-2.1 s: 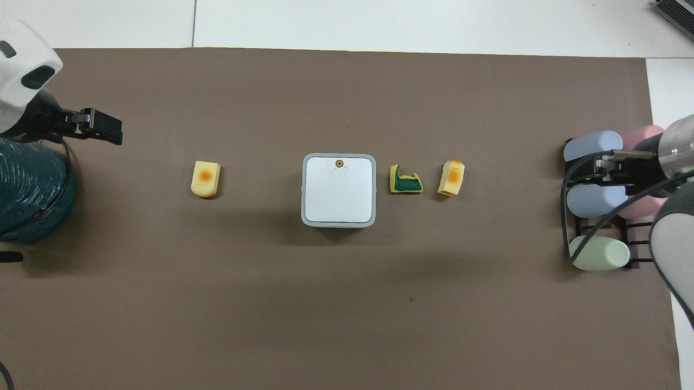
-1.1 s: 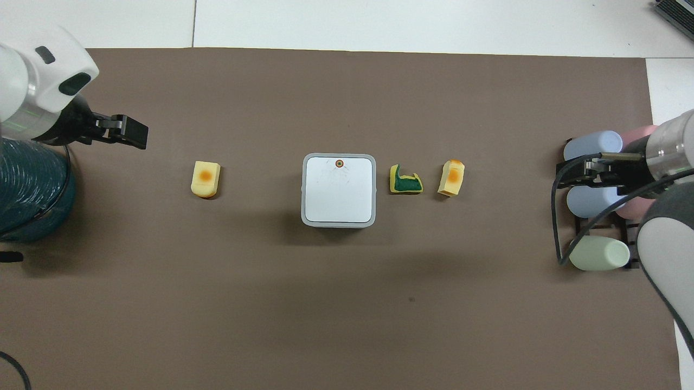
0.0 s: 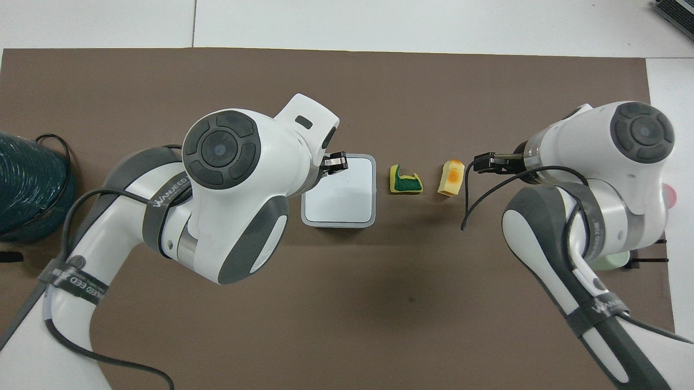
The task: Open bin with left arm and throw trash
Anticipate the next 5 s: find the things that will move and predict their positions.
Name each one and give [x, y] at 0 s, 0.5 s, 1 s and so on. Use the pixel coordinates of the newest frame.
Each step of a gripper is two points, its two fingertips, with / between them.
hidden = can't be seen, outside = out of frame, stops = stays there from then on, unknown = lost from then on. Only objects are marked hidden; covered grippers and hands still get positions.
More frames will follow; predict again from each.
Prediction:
white bin lid: [338, 190] [338, 190] [338, 190] [338, 200] [338, 213] stops
yellow sponge piece with orange stain: hidden hidden [205, 179] hidden [205, 179] [205, 179] [206, 181] [205, 174] [202, 160] [310, 186] [351, 192]
yellow sponge piece with orange stain: [451, 178] [451, 178] [451, 178] [451, 173] [432, 164] [383, 166] [351, 173] [337, 182] [328, 195] stops
robot's left gripper: [321, 169]/[313, 171] [335, 168]/[327, 170] [344, 174]/[337, 176] [273, 148]/[264, 151] [205, 136]/[187, 139] [213, 156]/[175, 153] [223, 172]/[198, 168] [209, 154]/[204, 153] [229, 144]/[225, 144] [314, 175]/[309, 175] [348, 178]/[330, 179]
robot's right gripper: [526, 173]/[482, 170] [490, 170]/[453, 163] [461, 180]/[428, 175] [450, 176]/[445, 175] [435, 156]/[432, 155] [383, 156]/[380, 154] [358, 169]/[355, 168] [367, 181]/[335, 169] [408, 159]/[368, 146] [445, 164]/[407, 153] [440, 187]/[405, 177]

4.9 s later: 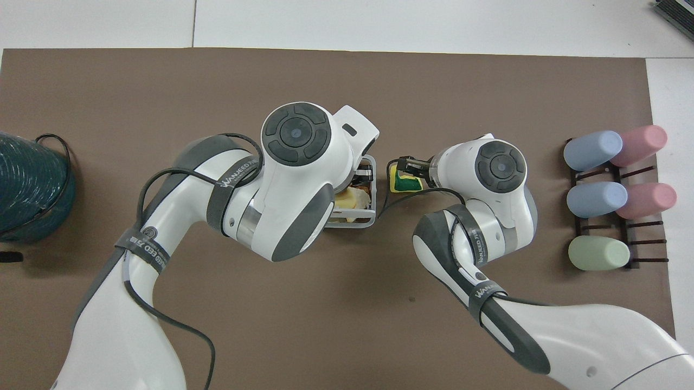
yellow sponge piece with orange stain: [352, 195] [346, 184] [323, 178] stops
green and yellow sponge scrap: [406, 181] [403, 182] [408, 174] [396, 155] [357, 162] [350, 178] stops
robot's left gripper: [343, 181]/[336, 182] [350, 166]/[307, 172] [321, 149]/[273, 159] [188, 124]/[135, 132] [89, 143]/[25, 143] [102, 144]/[40, 142] [115, 144]/[56, 142] [122, 143]/[66, 143] [124, 143]/[69, 144] [122, 144]/[66, 145] [119, 144]/[63, 144]
robot's right gripper: [442, 179]/[406, 168] [423, 194]/[399, 188] [411, 180]/[409, 179] [400, 156]/[399, 156] [359, 160]/[357, 159] [358, 186]/[337, 175] [394, 173]/[355, 150] [516, 164]/[468, 147] [587, 182]/[531, 170] [597, 203]/[539, 194] [610, 199]/[552, 195]

